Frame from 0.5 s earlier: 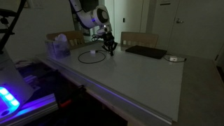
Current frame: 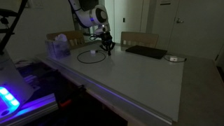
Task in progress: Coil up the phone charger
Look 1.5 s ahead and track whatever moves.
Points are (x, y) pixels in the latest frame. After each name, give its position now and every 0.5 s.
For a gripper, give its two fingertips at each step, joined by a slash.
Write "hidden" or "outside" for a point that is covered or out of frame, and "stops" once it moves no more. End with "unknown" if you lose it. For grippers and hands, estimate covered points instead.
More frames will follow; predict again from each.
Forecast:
gripper: (109, 55)/(110, 55) (109, 56)/(110, 56) (105, 59)/(106, 59) (107, 61)/(107, 61)

